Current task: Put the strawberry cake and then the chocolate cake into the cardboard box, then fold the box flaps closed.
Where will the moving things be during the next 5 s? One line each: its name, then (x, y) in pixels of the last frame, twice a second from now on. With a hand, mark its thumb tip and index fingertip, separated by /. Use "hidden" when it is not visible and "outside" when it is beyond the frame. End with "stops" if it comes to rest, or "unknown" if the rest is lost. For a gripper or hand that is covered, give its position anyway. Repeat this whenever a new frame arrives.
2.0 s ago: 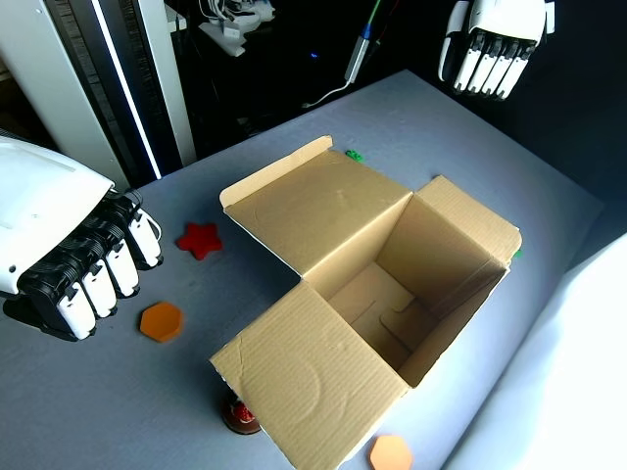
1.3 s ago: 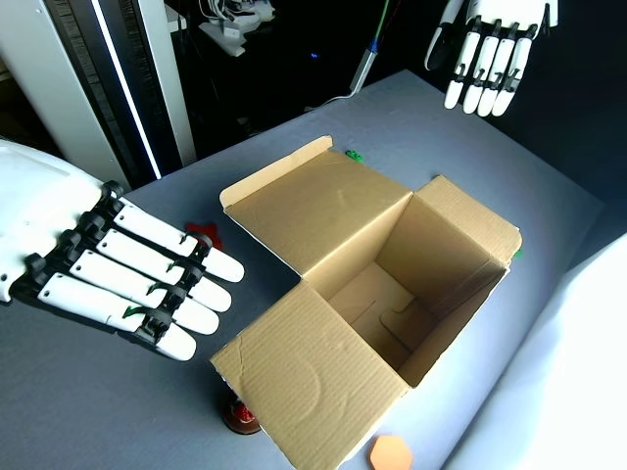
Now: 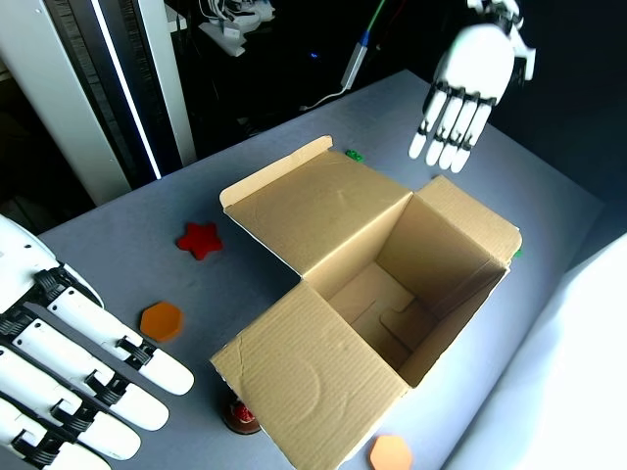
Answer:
white and red strawberry cake: hidden hidden hidden hidden hidden hidden hidden hidden hidden (470, 176) (481, 160)
left robot hand: (102, 311)/(191, 386) (102, 309)/(196, 385) (106, 308)/(202, 379) (107, 305)/(206, 377) (108, 305)/(208, 375) (112, 302)/(212, 373) (114, 301)/(214, 371) (115, 300)/(211, 372) stops
right robot hand: (425, 111)/(412, 157) (412, 138)/(399, 184) (408, 162)/(403, 201) (419, 184)/(417, 219) (427, 195)/(427, 228) (434, 203)/(431, 233) (434, 205)/(433, 226) (436, 206)/(435, 223) (438, 198)/(439, 217) (447, 182)/(452, 202) (463, 157)/(467, 179)

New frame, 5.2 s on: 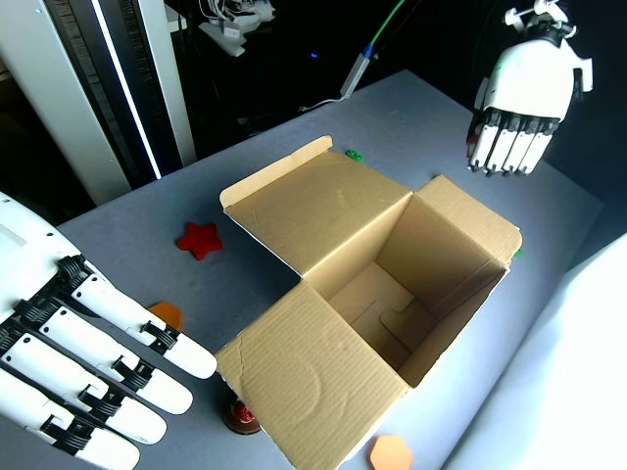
white and red strawberry cake: (488, 149) (496, 149) (488, 179) (459, 215) hidden hidden (374, 308) stops
left robot hand: (118, 299)/(215, 370) (126, 296)/(215, 370) (118, 301)/(215, 369) (114, 302)/(220, 365) (116, 313)/(206, 397) (120, 337)/(191, 434) (128, 359)/(183, 462) (161, 374)/(229, 468) (209, 361)/(275, 444) (237, 359)/(287, 424) (244, 371)/(285, 421)
right robot hand: (470, 146)/(472, 169) (475, 145)/(472, 172) (466, 171)/(448, 207) (437, 202)/(410, 240) (408, 219)/(382, 274) (413, 213)/(398, 284) (434, 198)/(433, 277) (445, 156)/(465, 230) (440, 124)/(464, 187) (421, 123)/(441, 183) (405, 129)/(422, 188)

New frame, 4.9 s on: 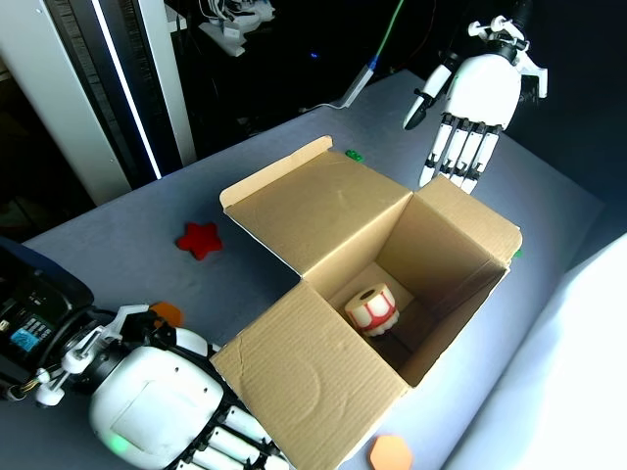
white and red strawberry cake: (372, 310) (372, 310) (372, 310) (372, 310) (372, 310) (372, 310) (372, 310) (387, 307) (402, 304) (400, 301) (393, 299)
brown chocolate cake: hidden hidden (221, 420) (196, 447) hidden hidden hidden hidden (344, 318) stops
left robot hand: (245, 369)/(290, 426) (240, 377)/(265, 401) (218, 396)/(236, 430) (243, 387)/(265, 425) (328, 318)/(368, 336) (353, 269)/(382, 284) (377, 220)/(397, 231) (338, 256)/(393, 313) (298, 292)/(389, 394) (211, 350)/(285, 468) (186, 355)/(231, 453)
right robot hand: (406, 128)/(422, 187) (401, 134)/(420, 193) (401, 137)/(424, 196) (404, 141)/(430, 196) (409, 145)/(440, 194) (414, 149)/(449, 194) (419, 154)/(458, 194) (427, 153)/(471, 199) (436, 153)/(484, 204) (442, 146)/(496, 201) (418, 143)/(458, 212)

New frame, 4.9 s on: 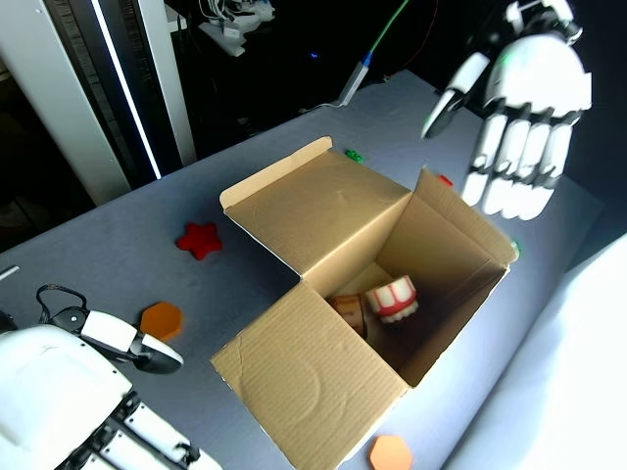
cardboard box: (366, 296) (362, 298) (365, 293) (370, 272) (370, 272) (370, 273) (376, 274) (387, 276) (397, 277) (406, 290) (399, 300)
left robot hand: (182, 364)/(227, 468) (201, 316)/(247, 387) (242, 272)/(305, 345) (274, 230)/(362, 299) (275, 234)/(359, 311) (275, 237)/(356, 323) (254, 243)/(321, 353) (217, 250)/(265, 395) (181, 257)/(209, 438) (170, 257)/(194, 442) (172, 256)/(198, 438)
right robot hand: (424, 137)/(467, 204) (395, 165)/(420, 245) (379, 180)/(391, 254) (385, 173)/(397, 244) (387, 161)/(399, 224) (389, 148)/(402, 203) (383, 136)/(393, 189) (371, 124)/(377, 179) (359, 112)/(360, 169) (372, 140)/(381, 210) (381, 187)/(394, 266)

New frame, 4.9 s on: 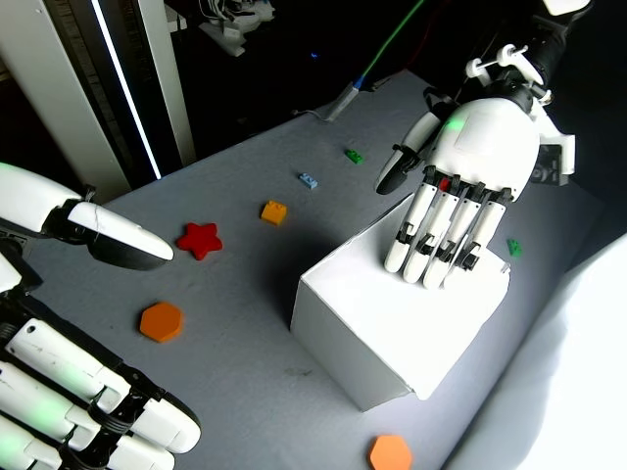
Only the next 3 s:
left robot hand: (172, 256)/(198, 438) (170, 257)/(197, 438) (187, 232)/(217, 352) (183, 244)/(165, 301) (179, 251)/(165, 303) (179, 255)/(167, 303) (178, 257)/(168, 304)
right robot hand: (378, 192)/(391, 271) (394, 169)/(409, 245) (398, 134)/(418, 193) (382, 112)/(400, 138) (369, 93)/(375, 111) (377, 89)/(386, 107) (381, 86)/(393, 105)

